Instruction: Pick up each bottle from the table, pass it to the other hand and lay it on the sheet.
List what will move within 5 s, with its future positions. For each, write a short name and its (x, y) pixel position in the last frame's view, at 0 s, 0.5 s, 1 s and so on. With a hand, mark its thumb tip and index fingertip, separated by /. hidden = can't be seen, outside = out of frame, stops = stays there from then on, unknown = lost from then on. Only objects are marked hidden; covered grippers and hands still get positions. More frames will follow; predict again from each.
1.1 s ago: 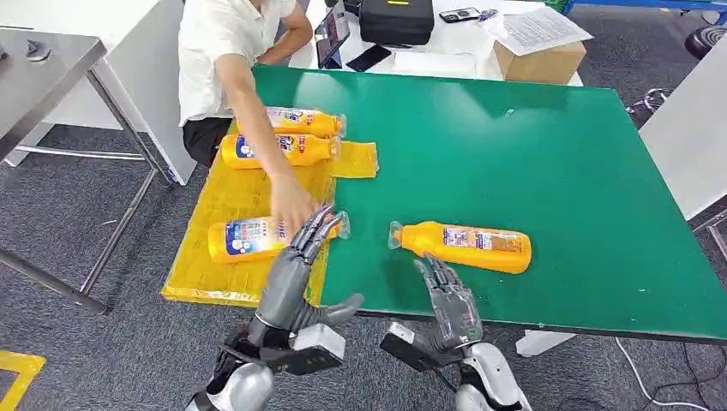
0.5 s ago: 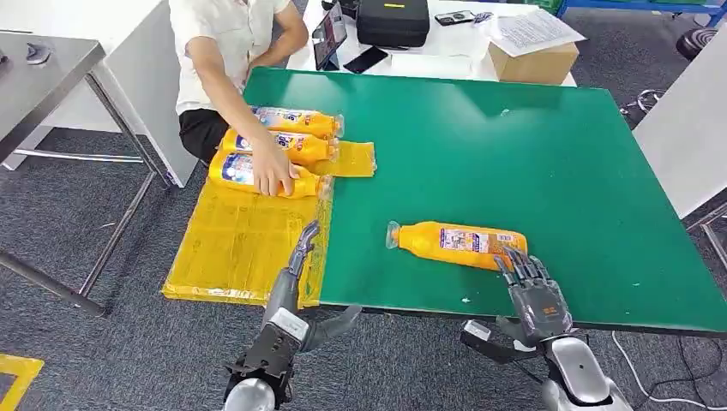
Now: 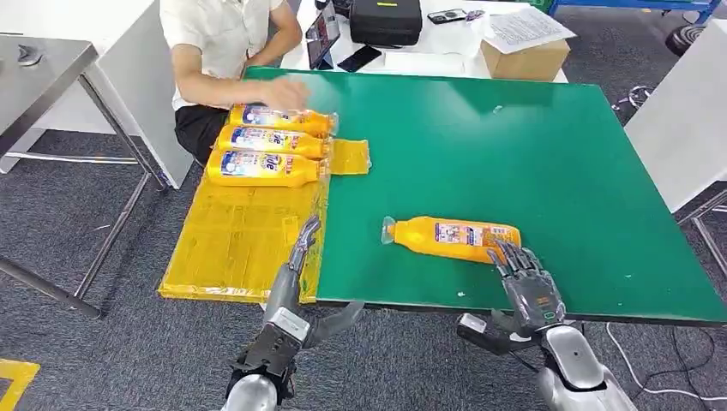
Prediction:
orange detergent bottle: (456, 238) (457, 236) (461, 238) (462, 238) (462, 238) (462, 238) (463, 235) (459, 233) (416, 235) (374, 236) (351, 250)
left robot hand: (361, 304)/(317, 219) (373, 313)/(335, 226) (387, 334)/(358, 241) (395, 345)/(371, 248) (397, 347)/(374, 250) (398, 347)/(376, 251) (398, 348)/(378, 252) (393, 338)/(367, 245) (358, 317)/(326, 245) (351, 306)/(321, 242) (360, 294)/(322, 244)
right robot hand: (493, 312)/(491, 252) (487, 278)/(491, 221) (469, 272)/(477, 213) (466, 265)/(477, 205) (470, 262)/(483, 203) (473, 262)/(485, 210) (472, 261)/(492, 218) (470, 270)/(488, 228) (431, 282)/(445, 233) (388, 290)/(406, 237) (369, 303)/(386, 248)
human hand: (303, 86)/(308, 101) (332, 70)/(334, 77) stops

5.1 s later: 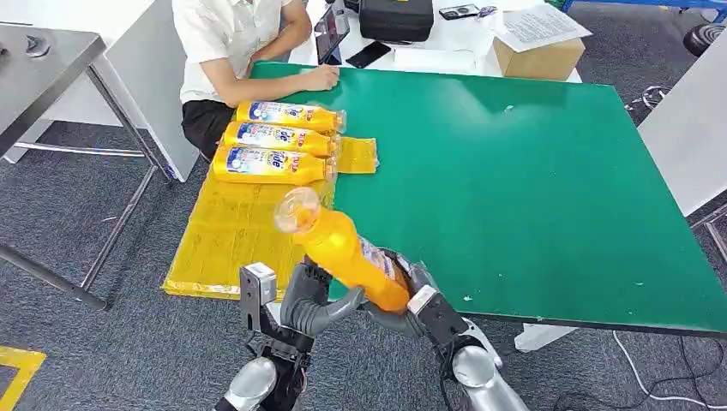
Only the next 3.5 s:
orange detergent bottle: (346, 253) (331, 254) (321, 252) (295, 245) (264, 236) (276, 241) (286, 242) (287, 242)
left robot hand: (361, 292)/(321, 245) (359, 276)/(315, 240) (344, 269)/(301, 234) (318, 260)/(273, 228) (284, 260)/(263, 213) (293, 261)/(298, 215) (313, 255)/(308, 209) (333, 257)/(312, 185)
right robot hand: (366, 307)/(383, 251) (346, 310)/(366, 257) (348, 319)/(366, 254) (383, 314)/(409, 247) (524, 311)/(596, 250) (543, 307)/(622, 231) (510, 296)/(570, 211) (504, 306)/(564, 223)

